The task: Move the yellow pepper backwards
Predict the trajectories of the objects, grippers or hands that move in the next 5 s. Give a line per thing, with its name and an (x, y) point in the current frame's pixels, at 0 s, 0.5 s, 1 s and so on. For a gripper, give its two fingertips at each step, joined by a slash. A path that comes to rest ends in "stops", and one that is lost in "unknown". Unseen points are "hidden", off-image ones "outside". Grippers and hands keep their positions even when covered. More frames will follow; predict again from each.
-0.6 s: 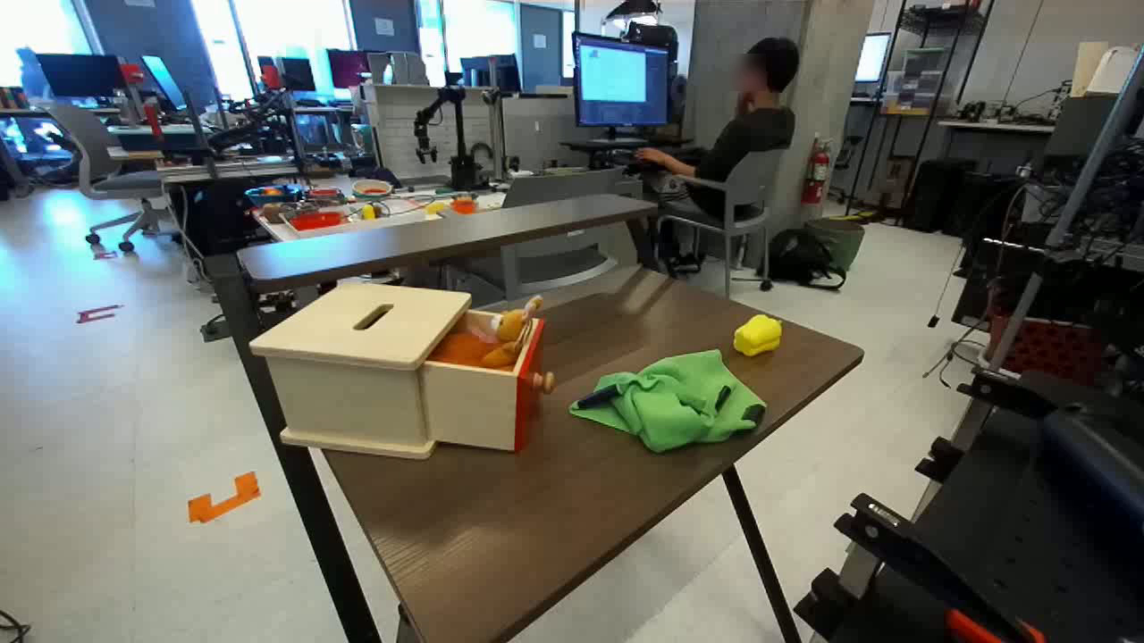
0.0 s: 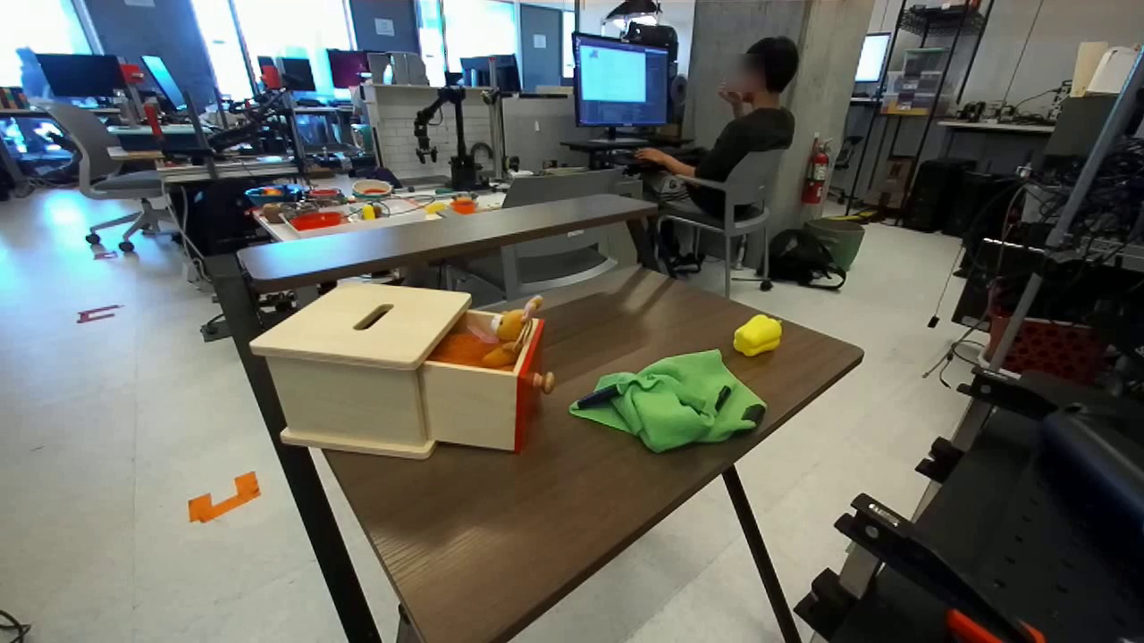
yellow pepper: (758, 334) (758, 334) (758, 334) (758, 334) (758, 334) (755, 331) (737, 324) (692, 325) (648, 326) (623, 327) (622, 327)
gripper: outside (990, 90)/(891, 87) (903, 222)/(818, 221) (848, 283)/(774, 280) (802, 329)/(734, 321) (780, 343)/(740, 338) (756, 321)/(720, 314) (675, 283)/(641, 272) (645, 321)/(612, 310) (645, 337)/(602, 324) (662, 285)/(602, 268)

